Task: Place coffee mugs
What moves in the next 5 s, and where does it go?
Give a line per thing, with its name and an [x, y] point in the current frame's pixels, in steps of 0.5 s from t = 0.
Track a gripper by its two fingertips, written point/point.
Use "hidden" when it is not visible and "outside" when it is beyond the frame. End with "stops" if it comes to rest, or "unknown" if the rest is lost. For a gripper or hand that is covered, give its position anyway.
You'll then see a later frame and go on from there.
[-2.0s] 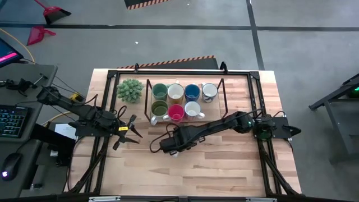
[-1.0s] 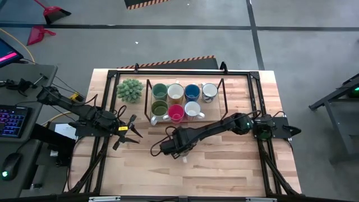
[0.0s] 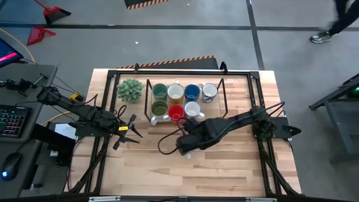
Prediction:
white mug: [188, 146] [206, 131] [214, 118] [219, 108] [217, 107] [214, 108] [213, 111] [212, 112] stops
robot's right gripper: [191, 139]/[191, 139] [209, 125]/[209, 125] [225, 115]/[225, 115] [225, 103]/[225, 103] [221, 102]/[221, 102] [219, 103]/[219, 103] [218, 108]/[218, 108] [217, 107]/[217, 107] [217, 108]/[217, 108] stops

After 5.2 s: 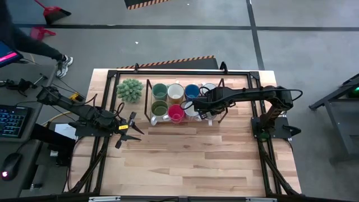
robot's right gripper: [215, 110]/[215, 110] [215, 109]/[215, 109] [215, 109]/[215, 109] [214, 110]/[214, 110] [213, 109]/[217, 107] [214, 107]/[218, 105] [207, 106]/[211, 104] [193, 111]/[196, 110] [189, 121]/[193, 119] [195, 122]/[197, 121] [199, 118]/[199, 118]

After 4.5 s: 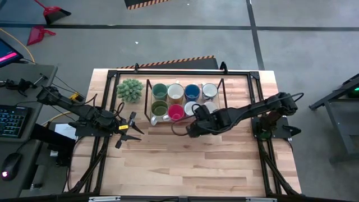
robot's right gripper: [195, 122]/[197, 121] [199, 118]/[199, 118] [201, 118]/[201, 118] [201, 120]/[201, 120] [203, 121]/[203, 121] [203, 117]/[203, 117] [203, 116]/[203, 116] [200, 118]/[200, 118] [198, 119]/[198, 119] [195, 120]/[195, 120] [179, 131]/[179, 131]

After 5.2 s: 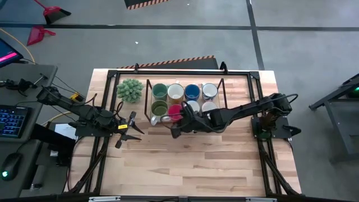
robot's right gripper: [174, 123]/[174, 123] [161, 121]/[161, 121] [173, 118]/[173, 118] [170, 119]/[170, 119] [163, 121]/[164, 120] [170, 120]/[173, 115] [171, 120]/[174, 115] [172, 119]/[174, 114] [173, 121]/[174, 116] stops

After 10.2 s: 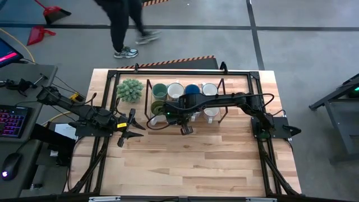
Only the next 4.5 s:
robot's right gripper: [179, 120]/[179, 120] [179, 119]/[179, 119] [179, 119]/[179, 119] [179, 120]/[178, 117] [179, 120]/[178, 116] [180, 117]/[179, 113] [190, 121]/[190, 116] [206, 125]/[206, 120] [226, 121]/[227, 117] [224, 130]/[224, 125]

